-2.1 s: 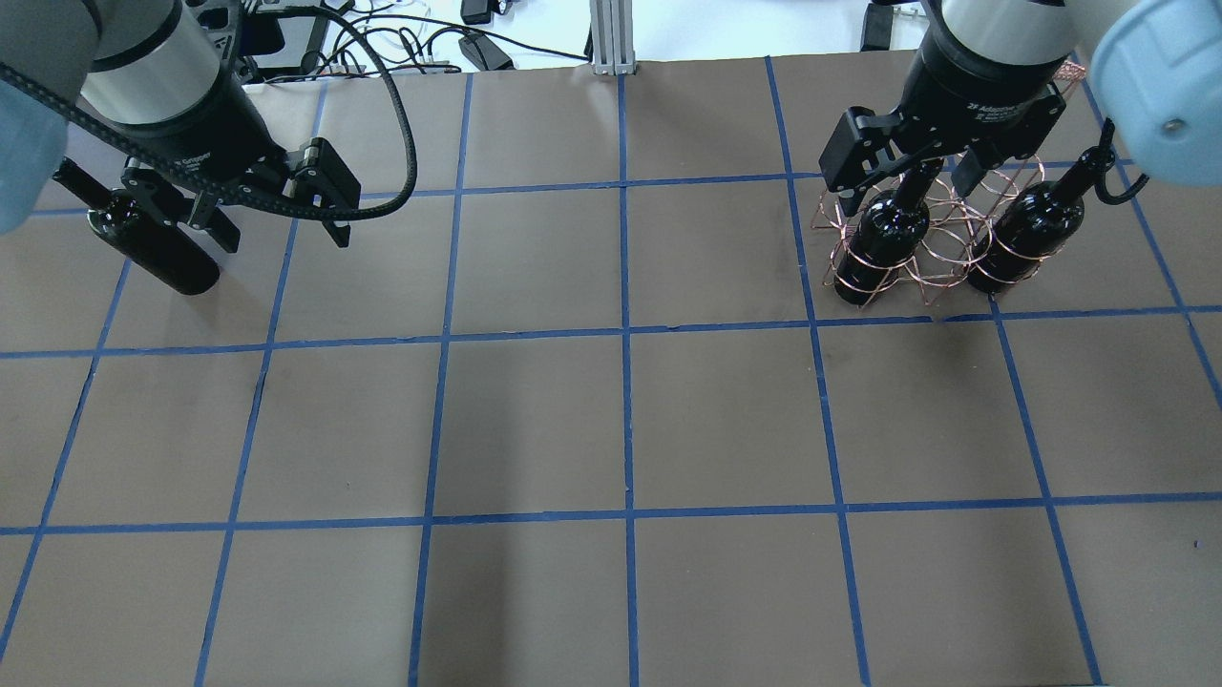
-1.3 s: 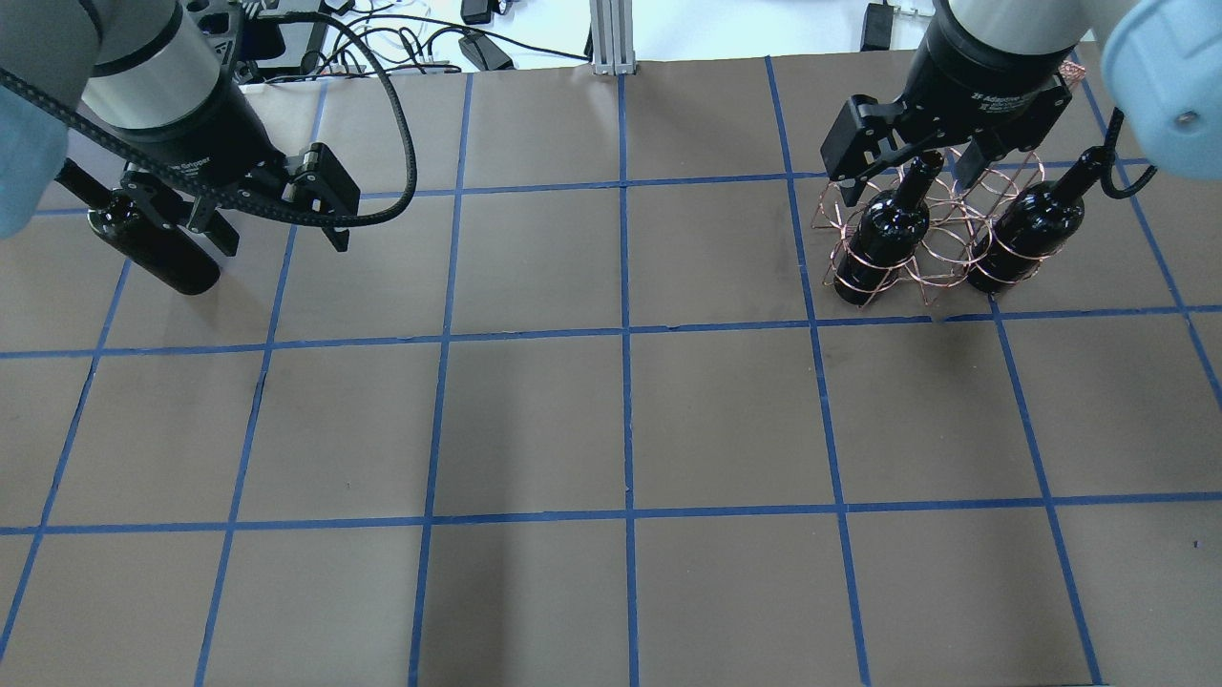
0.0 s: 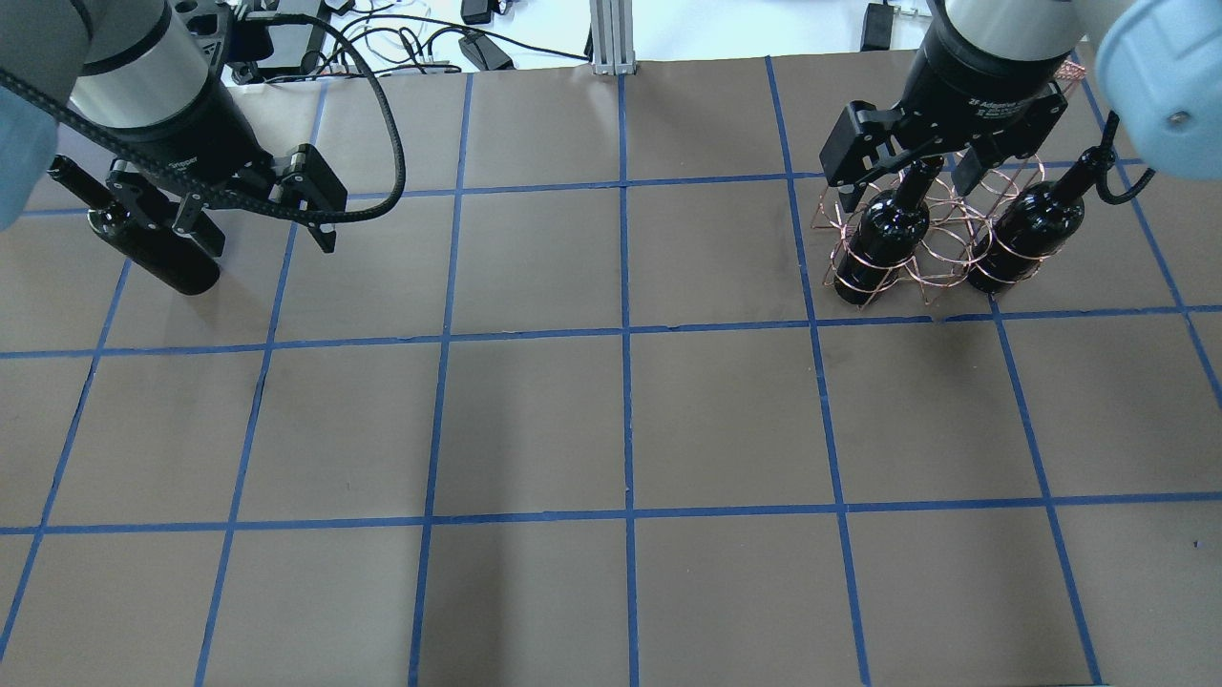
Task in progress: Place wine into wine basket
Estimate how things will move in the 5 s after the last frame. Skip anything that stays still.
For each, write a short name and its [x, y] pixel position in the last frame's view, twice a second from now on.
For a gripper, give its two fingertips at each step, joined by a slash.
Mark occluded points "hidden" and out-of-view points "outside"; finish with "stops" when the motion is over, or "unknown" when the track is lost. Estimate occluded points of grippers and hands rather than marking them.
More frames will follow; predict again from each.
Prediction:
robot's left gripper: [225, 248]/[327, 245] [131, 226]/[233, 219] outside/[93, 194] outside/[39, 165] outside/[62, 158] [24, 162]/[95, 162] [41, 172]/[103, 172] [51, 180]/[109, 180] [60, 184]/[109, 184] [71, 187]/[102, 187] [67, 186]/[91, 187]

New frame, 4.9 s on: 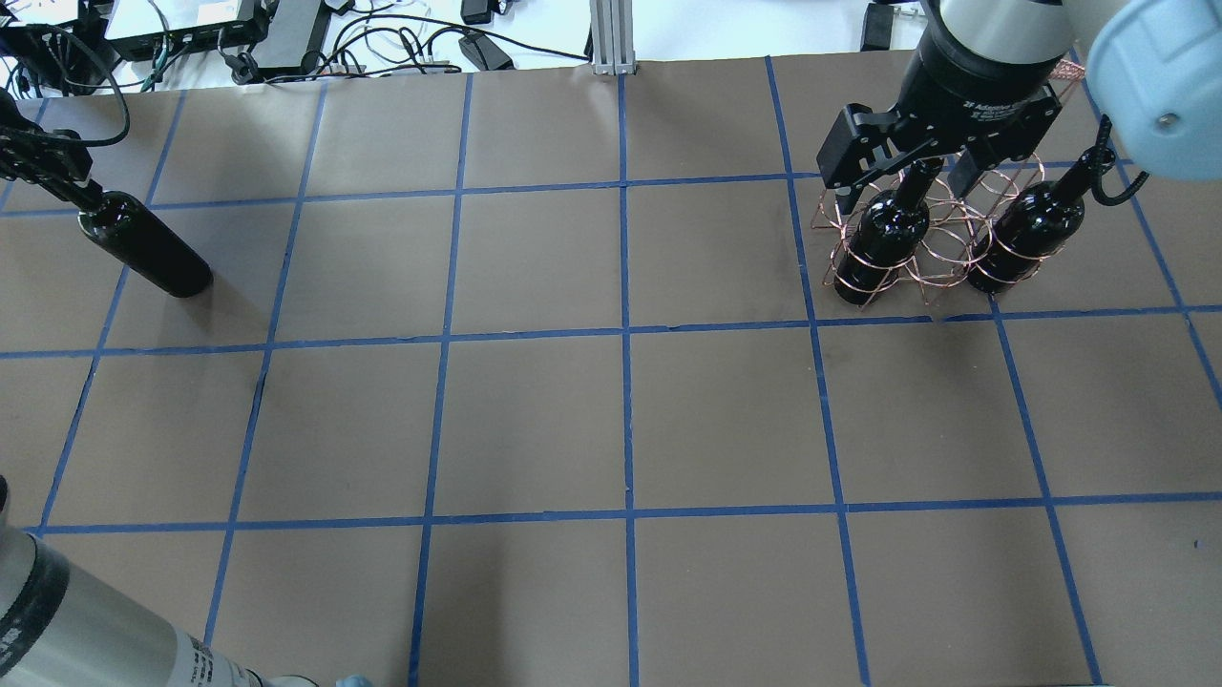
dark wine bottle: [137, 239] [213, 223] [297, 220] [391, 254] [454, 299] [482, 342] [488, 355] [492, 359] stops
robot's left gripper: [67, 189]/[91, 189] [114, 160]/[140, 159] [235, 167]/[261, 164] [348, 208]/[376, 203] [413, 257]/[442, 253] [444, 300]/[473, 296] [450, 314]/[479, 310] [454, 316]/[483, 312] [455, 317]/[486, 313] [403, 277]/[487, 264] [270, 200]/[361, 187]
robot's right gripper: [847, 203]/[952, 189] [849, 202]/[953, 187] [853, 201]/[957, 185] [856, 201]/[961, 185] [863, 187]/[969, 170] [859, 193]/[965, 178] [857, 204]/[964, 192] [860, 201]/[967, 188] [856, 193]/[964, 181] [857, 190]/[965, 178] [820, 193]/[927, 186]

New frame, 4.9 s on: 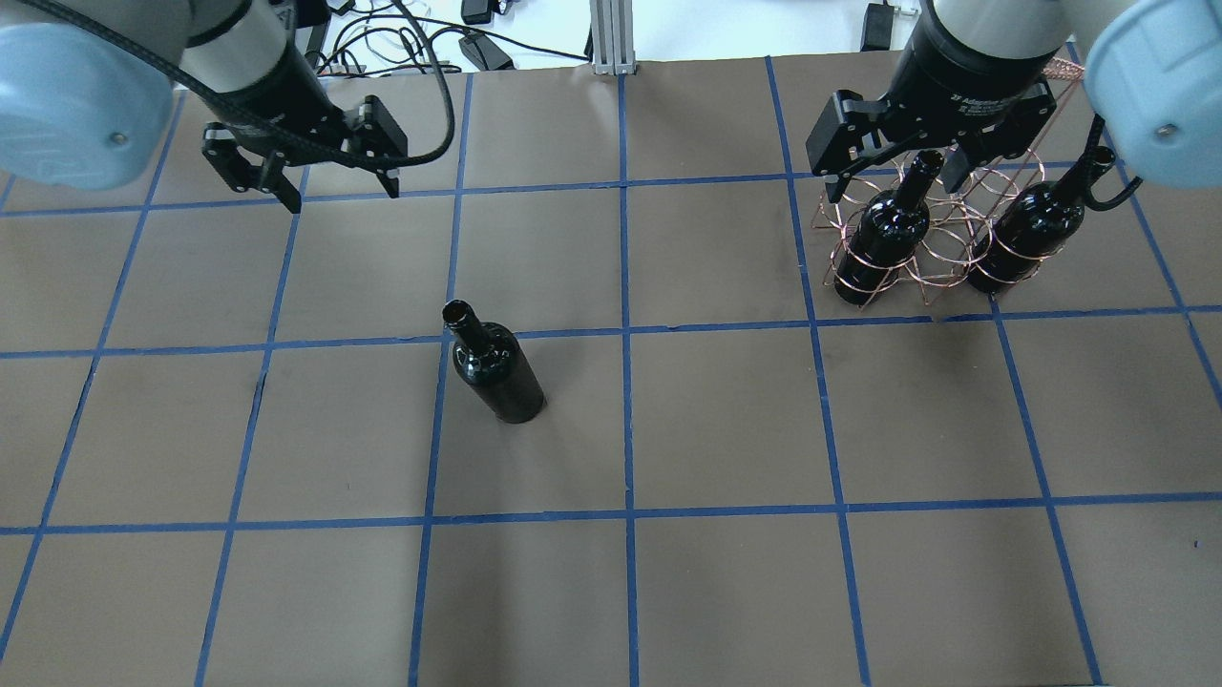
dark wine bottle: [495, 365] [496, 366] [498, 366] [498, 366] [498, 366] [498, 366] [498, 366] [498, 366] [497, 363] [501, 356] [606, 317]
robot's left gripper: [304, 209]/[394, 195] [134, 202]/[228, 189] [55, 215]/[153, 208] [45, 227]/[144, 222] [49, 230]/[147, 226] [58, 233]/[156, 229] [79, 238]/[175, 233] [114, 232]/[212, 226] [113, 232]/[212, 227] [116, 233]/[214, 229] [125, 235]/[223, 229]
robot's right gripper: [836, 191]/[943, 183] [708, 215]/[816, 215] [529, 262]/[632, 272] [436, 311]/[529, 326] [434, 332]/[520, 341] [447, 343]/[527, 345] [446, 327]/[519, 330] [454, 329]/[519, 331] [469, 331]/[506, 332] [477, 319]/[508, 321] [569, 267]/[604, 268]

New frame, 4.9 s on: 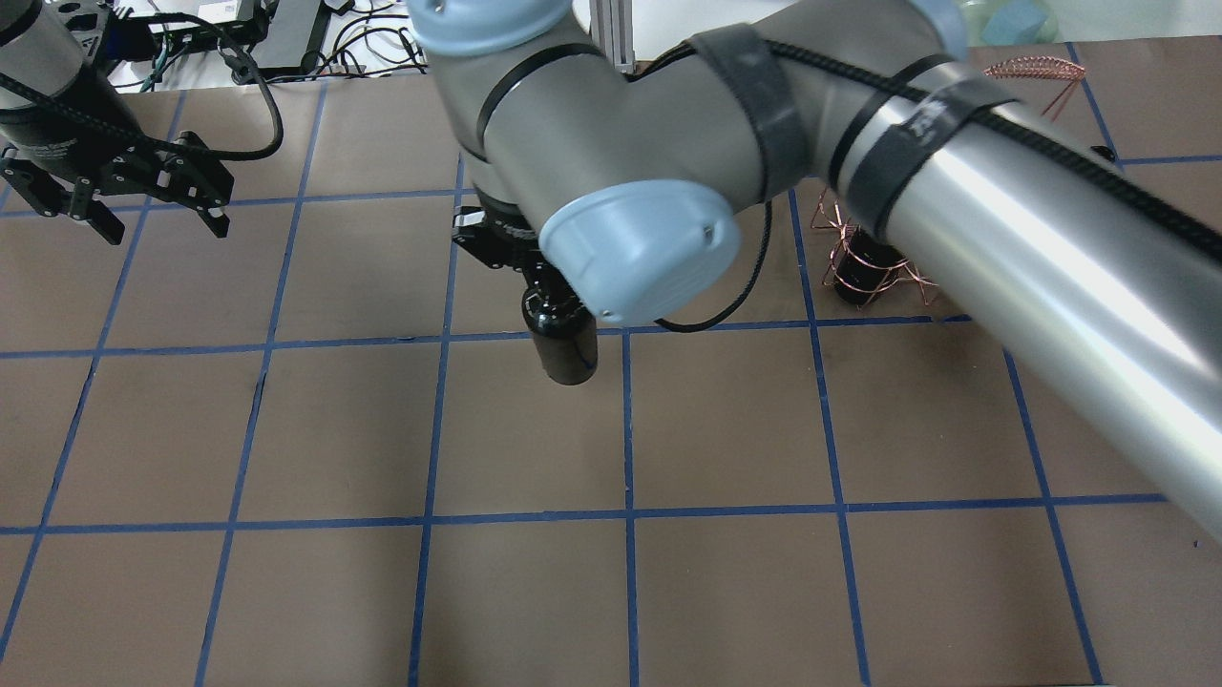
dark wine bottle: [559, 324] [769, 291] [939, 254] [1025, 206] [1032, 162] [1012, 157] [1000, 162] [996, 170] [994, 178] [989, 184] [983, 193]
robot's left gripper: [122, 235]/[220, 229] [146, 239]/[245, 224] [212, 236]/[313, 220] [246, 252]/[345, 241] stops
robot's right gripper: [535, 278]/[568, 279] [745, 225]/[784, 223] [983, 185]/[1025, 176] [1106, 129]/[1146, 120] [1081, 81]/[1117, 72] [1053, 77]/[1086, 70] [1043, 89]/[1075, 82] [1038, 98]/[1069, 91] [1033, 107]/[1064, 100] [1027, 111]/[1057, 105] [1020, 120]/[1049, 114]

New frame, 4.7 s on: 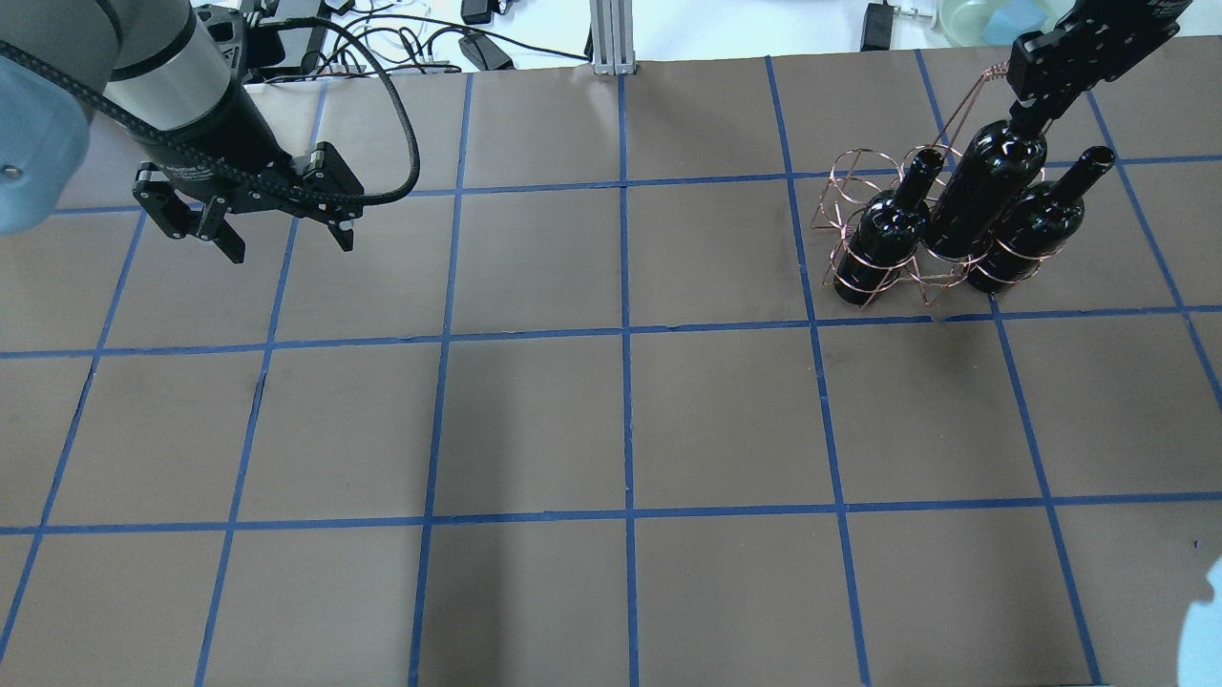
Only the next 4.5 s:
dark wine bottle: [987, 187] [978, 199] [969, 212] [961, 223] stops
robot's right gripper: [1025, 114]/[1054, 108] [1012, 132]/[1041, 126] [1000, 149]/[1028, 143] [992, 166]/[1019, 161] [989, 171]/[1016, 165] [980, 163]/[1039, 154] [995, 114]/[1088, 101] [867, 141]/[972, 133] [843, 171]/[949, 161] [853, 180]/[958, 166]

